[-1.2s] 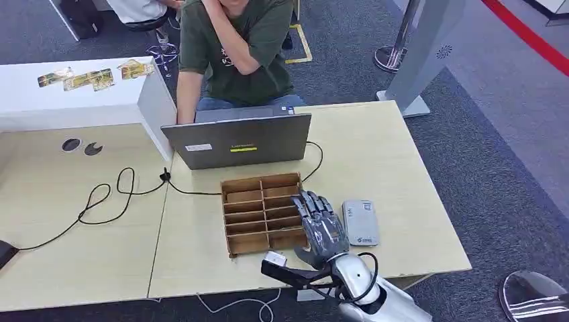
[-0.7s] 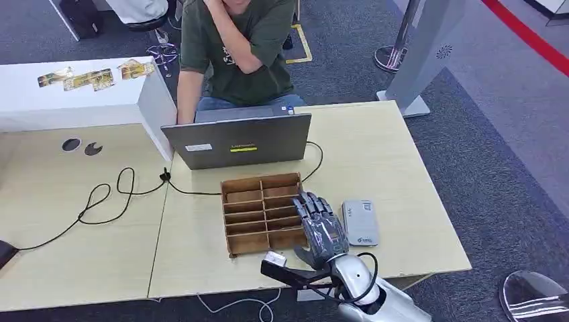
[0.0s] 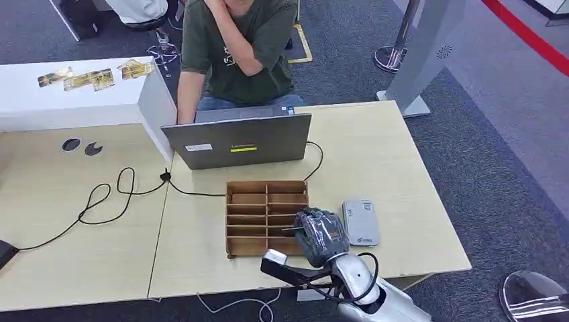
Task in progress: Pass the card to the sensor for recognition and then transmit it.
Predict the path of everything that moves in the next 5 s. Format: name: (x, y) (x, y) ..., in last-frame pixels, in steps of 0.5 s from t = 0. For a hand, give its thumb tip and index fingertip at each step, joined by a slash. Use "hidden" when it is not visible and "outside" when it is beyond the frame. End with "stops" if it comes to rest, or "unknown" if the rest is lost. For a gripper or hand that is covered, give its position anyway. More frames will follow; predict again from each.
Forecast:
thin gold card: (297, 228) (295, 227) (302, 221) (310, 215) (325, 212) (347, 209) (368, 206) (364, 182) (354, 154) (344, 125) (306, 92)
robot hand: (298, 231)/(299, 224) (298, 230)/(298, 223) (305, 225)/(306, 218) (313, 219)/(315, 213) (328, 215)/(330, 209) (349, 212)/(351, 206) (370, 210)/(373, 203) (367, 187)/(370, 181) (358, 160)/(361, 154) (349, 133)/(352, 126) (312, 99)/(314, 93)
human hand: outside outside outside outside outside outside outside outside outside (338, 98)/(339, 110) (308, 78)/(309, 89)

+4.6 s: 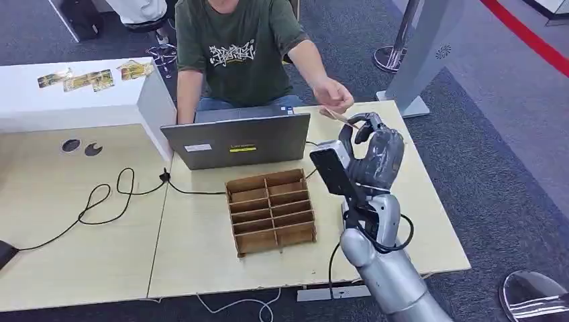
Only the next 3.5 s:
thin gold card: (342, 119) (297, 86) (262, 57) (268, 57) (273, 65) (229, 61) (164, 54) (145, 63)
robot hand: (348, 127)/(350, 121) (303, 92)/(305, 86) (266, 61)/(269, 55) (269, 62)/(273, 51) (273, 72)/(282, 52) (270, 81)/(286, 42) (264, 88)/(287, 30) (261, 87)/(284, 28)
human hand: (338, 98)/(339, 110) (300, 73)/(302, 84) (271, 51)/(273, 61) (272, 52)/(272, 62) (275, 60)/(273, 68) (235, 58)/(230, 65) (175, 52)/(169, 60) (158, 55)/(156, 70)

